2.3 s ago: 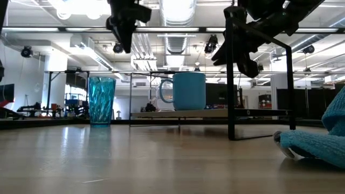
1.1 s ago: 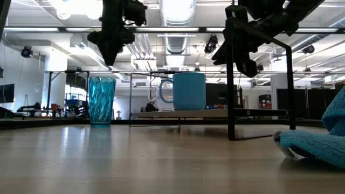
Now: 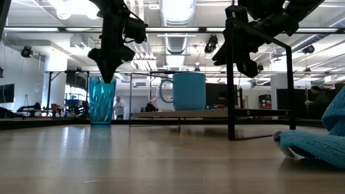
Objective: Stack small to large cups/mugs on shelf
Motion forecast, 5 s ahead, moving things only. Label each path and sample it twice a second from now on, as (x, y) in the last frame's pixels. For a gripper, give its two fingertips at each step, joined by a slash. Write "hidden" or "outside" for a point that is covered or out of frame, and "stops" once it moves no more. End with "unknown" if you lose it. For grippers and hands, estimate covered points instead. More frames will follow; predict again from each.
teal faceted tumbler: (101, 101) (103, 95) (115, 73) (146, 55) (181, 40) (209, 52) (212, 61) (219, 59) (223, 61) (226, 64) (227, 65)
robot's left gripper: (109, 83)/(110, 83) (111, 79)/(111, 79) (121, 49)/(121, 49) outside (172, 2)/(172, 2) (201, 14)/(201, 14) (206, 26)/(206, 26) (210, 28)/(210, 28) (217, 29)/(217, 29) (222, 27)/(222, 27) (222, 26)/(222, 26)
robot's right gripper: (214, 61)/(215, 63) (214, 61)/(215, 64) (214, 61)/(215, 64) (214, 60)/(214, 63) (214, 52)/(215, 55) (225, 39)/(225, 43) (240, 55)/(241, 58) (247, 57)/(248, 60) (251, 66)/(252, 68) (244, 72)/(245, 74) (236, 75)/(237, 77)

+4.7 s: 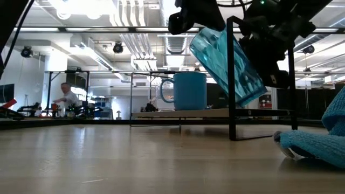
teal faceted tumbler: (227, 65) (226, 65) (223, 62) (222, 63) (225, 65) (229, 65) (231, 65) (233, 64) (234, 63) (236, 62) (237, 61)
robot's left gripper: (222, 26)/(222, 26) (222, 26)/(222, 26) (217, 24)/(217, 24) (218, 27)/(218, 27) (224, 26)/(226, 23) (229, 23)/(231, 20) (237, 22)/(239, 19) (239, 20)/(241, 17) (239, 20)/(241, 16) (243, 15)/(245, 11) (243, 10)/(245, 7)
robot's right gripper: (243, 79)/(244, 81) (235, 69)/(236, 71) (243, 67)/(244, 69) (239, 63)/(240, 65) (239, 62)/(240, 65) (239, 63)/(239, 65) (237, 63)/(238, 66) (233, 65)/(234, 67) (226, 60)/(226, 62) (223, 59)/(224, 61) (222, 56)/(222, 58)

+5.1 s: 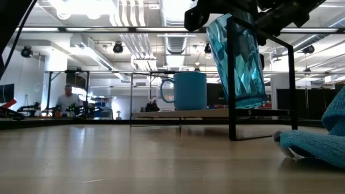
teal faceted tumbler: (237, 61) (237, 61) (237, 61) (230, 60) (233, 62) (237, 62) stops
robot's left gripper: (243, 10)/(246, 6) (238, 20)/(241, 16) (239, 25)/(239, 25) (235, 39)/(235, 39) (234, 40)/(234, 40) (237, 38)/(237, 38) (242, 21)/(242, 21) (236, 3)/(236, 3) outside outside outside
robot's right gripper: (221, 55)/(221, 58) (221, 44)/(222, 46) (223, 41)/(223, 43) (222, 41)/(223, 43) (222, 42)/(223, 44) (222, 42)/(223, 44) (222, 42)/(223, 44) (233, 27)/(233, 29) (252, 20)/(252, 23) (256, 12)/(256, 15) outside

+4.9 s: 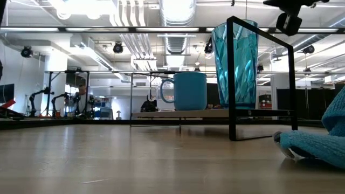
robot's left gripper: outside outside outside outside (116, 8)/(116, 7) (105, 21)/(105, 21) (97, 15)/(97, 15) (89, 19)/(89, 19) (79, 27)/(79, 27) (72, 34)/(72, 34) (71, 33)/(71, 33)
robot's right gripper: (264, 1)/(263, 4) outside outside (279, 7)/(278, 9) (277, 15)/(275, 17) stops

